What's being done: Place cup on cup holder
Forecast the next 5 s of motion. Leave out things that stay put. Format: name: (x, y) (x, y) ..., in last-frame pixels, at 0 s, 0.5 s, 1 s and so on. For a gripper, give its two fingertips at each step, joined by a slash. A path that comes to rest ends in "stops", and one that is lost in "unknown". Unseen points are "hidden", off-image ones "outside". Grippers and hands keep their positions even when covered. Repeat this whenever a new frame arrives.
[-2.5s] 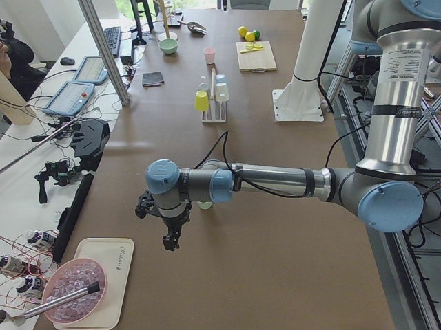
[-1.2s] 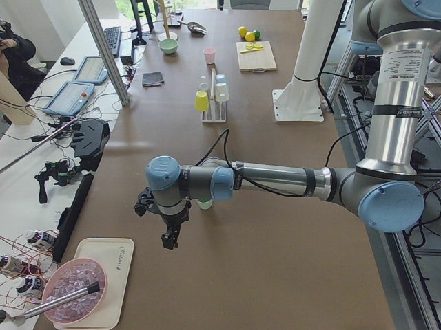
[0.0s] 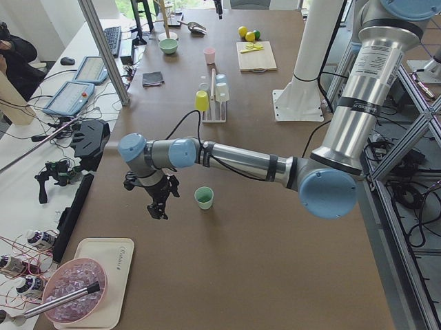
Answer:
robot's left gripper: (164, 215)/(175, 195) (160, 208)/(170, 189) (162, 195)/(171, 178) (172, 192)/(181, 176) (182, 197)/(191, 181) (189, 203)/(199, 187) (190, 205)/(200, 189) (190, 205)/(201, 190) (193, 208)/(204, 192) stops
robot's right gripper: (220, 22)/(217, 16) (214, 25)/(211, 18) (212, 30)/(207, 24) (214, 37)/(206, 30) (209, 44)/(199, 39) (211, 50)/(199, 47) (214, 55)/(201, 53) (214, 55)/(201, 54) (214, 55)/(202, 55) (216, 56)/(203, 55) (217, 58)/(205, 58)

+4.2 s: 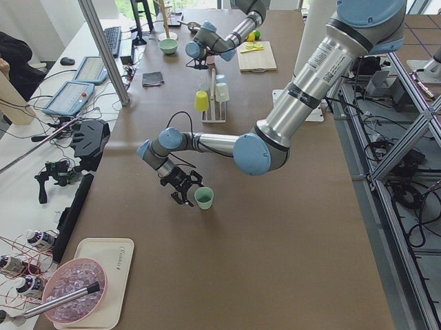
green cup: (204, 198) (204, 198) (204, 198) (204, 198) (204, 198) (204, 198) (204, 198) (205, 196) (204, 193) (204, 189) (202, 185)
robot's left gripper: (194, 206)/(205, 191) (193, 205)/(205, 190) (195, 205)/(207, 190) (196, 205)/(208, 190) (199, 207)/(211, 192) (201, 207)/(213, 192) (202, 207)/(214, 193) (202, 207)/(214, 193) (205, 207)/(213, 196) (202, 200)/(211, 189) (203, 185)/(213, 174)

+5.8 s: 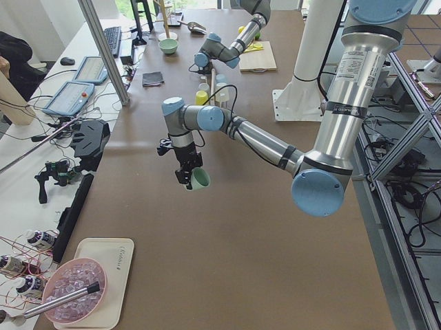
green cup: (198, 179) (185, 159) (174, 138) (187, 114) (201, 90) (215, 75) (227, 78) (224, 80) (222, 80) stops
pink cup: hidden hidden (206, 45) (205, 44) (204, 43) (202, 43) (196, 45) (194, 44) (190, 43) stops
robot's left gripper: (190, 189)/(199, 179) (169, 172)/(178, 164) (165, 141)/(174, 132) (172, 105)/(182, 97) (189, 84)/(200, 77) (212, 78)/(221, 72) (222, 83)/(229, 77) (218, 83)/(226, 77) (215, 84)/(222, 78) stops
robot's right gripper: (212, 58)/(203, 57) (212, 54)/(202, 53) (210, 45)/(201, 44) (212, 41)/(203, 39) (211, 44)/(202, 42) (207, 49)/(198, 47) (202, 50)/(192, 48) (199, 50)/(189, 48) (194, 49)/(185, 46) (188, 49)/(179, 45) (191, 47)/(181, 43)

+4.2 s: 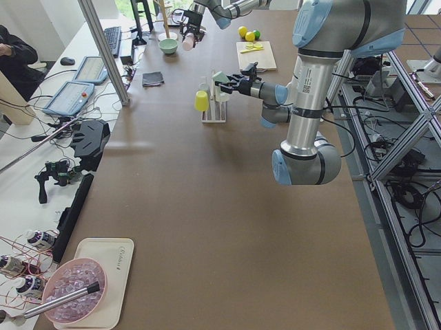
green cup: (221, 80) (221, 82) (221, 83) (220, 83) (220, 84) (220, 84) (220, 86) (220, 87) (220, 91) (222, 95) (223, 99)
pink cup: (189, 42) (188, 43) (188, 43) (193, 43) (197, 44) (197, 54) (197, 60) (198, 65) (199, 69) (200, 71) (201, 73)
robot's left gripper: (215, 84)/(221, 78) (214, 86)/(221, 80) (215, 86)/(221, 81) (214, 86)/(220, 81) (214, 86)/(220, 81) (214, 87)/(220, 82) (214, 89)/(220, 84) (214, 90)/(220, 85) (214, 92)/(220, 87) (214, 93)/(222, 86) (211, 86)/(220, 79)
robot's right gripper: (191, 49)/(181, 45) (189, 48)/(179, 44) (193, 47)/(182, 44) (200, 44)/(188, 42) (203, 44)/(192, 44) (203, 55)/(192, 55) (204, 63)/(192, 62) (204, 68)/(192, 66) (203, 71)/(191, 69) (206, 74)/(194, 72) (207, 75)/(195, 73)

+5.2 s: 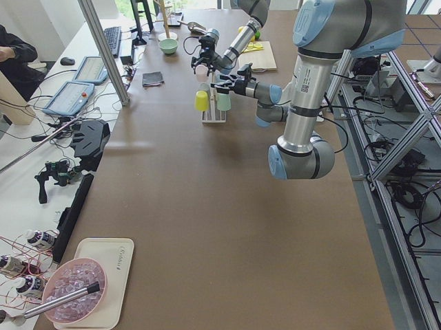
robot's left gripper: (210, 84)/(219, 77) (203, 74)/(212, 66) (192, 68)/(202, 62) (173, 64)/(185, 60) (152, 76)/(167, 73) (141, 113)/(156, 106) (147, 139)/(160, 130) (157, 177)/(168, 166) (184, 213)/(189, 195) (197, 232)/(196, 210) (203, 235)/(201, 211)
robot's right gripper: (207, 76)/(196, 74) (208, 76)/(196, 74) (209, 76)/(197, 74) (211, 74)/(196, 72) (211, 73)/(195, 71) (206, 69)/(190, 67) (200, 71)/(185, 70) (194, 75)/(181, 74) (189, 71)/(179, 69) (187, 64)/(182, 59) (195, 52)/(193, 45)

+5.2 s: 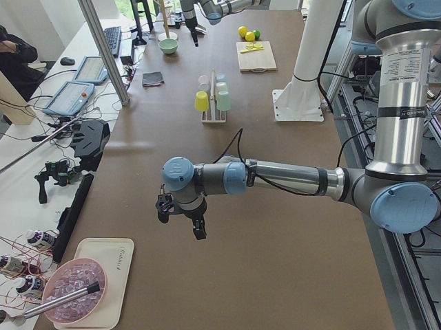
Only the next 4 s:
robot's left gripper: (203, 235)/(201, 211) (217, 253)/(217, 228) (213, 255)/(215, 230) (199, 245)/(202, 221) (196, 242)/(200, 218) stops
robot's right gripper: (201, 44)/(199, 37) (215, 26)/(215, 20) (225, 13)/(224, 7) (229, 6)/(228, 0) stops

